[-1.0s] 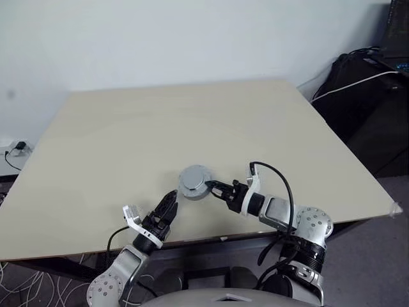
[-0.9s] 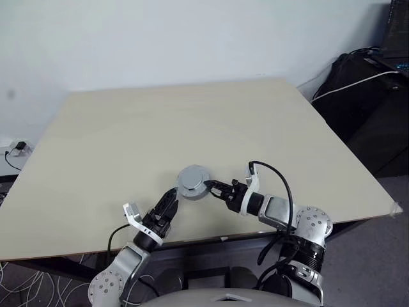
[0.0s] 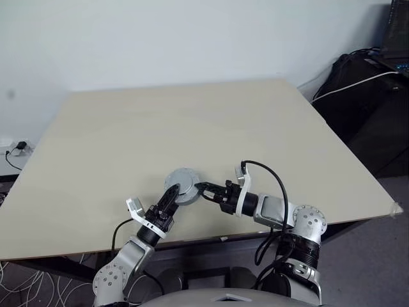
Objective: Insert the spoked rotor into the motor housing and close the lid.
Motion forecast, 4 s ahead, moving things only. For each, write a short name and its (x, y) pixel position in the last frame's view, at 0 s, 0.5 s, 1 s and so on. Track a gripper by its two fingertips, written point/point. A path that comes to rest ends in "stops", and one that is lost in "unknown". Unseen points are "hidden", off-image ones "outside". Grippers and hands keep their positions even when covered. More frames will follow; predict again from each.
round gray motor housing: (183, 186) (171, 180) (156, 172) (143, 165) (145, 166) (146, 167) (142, 172) stops
left gripper: (178, 184)/(180, 198) (166, 178)/(167, 190) (153, 171)/(154, 182) (141, 163)/(142, 174) (142, 163)/(143, 173) (143, 162)/(144, 172) (142, 174)/(137, 179) (158, 191)/(139, 197) (160, 192)/(134, 193)
right gripper: (194, 185)/(197, 193) (198, 188)/(207, 191) (203, 192)/(219, 190) (201, 194)/(221, 187) (201, 195)/(220, 184) (200, 195)/(220, 180) (201, 195)/(220, 180) (209, 193)/(230, 181) (228, 194)/(253, 186)

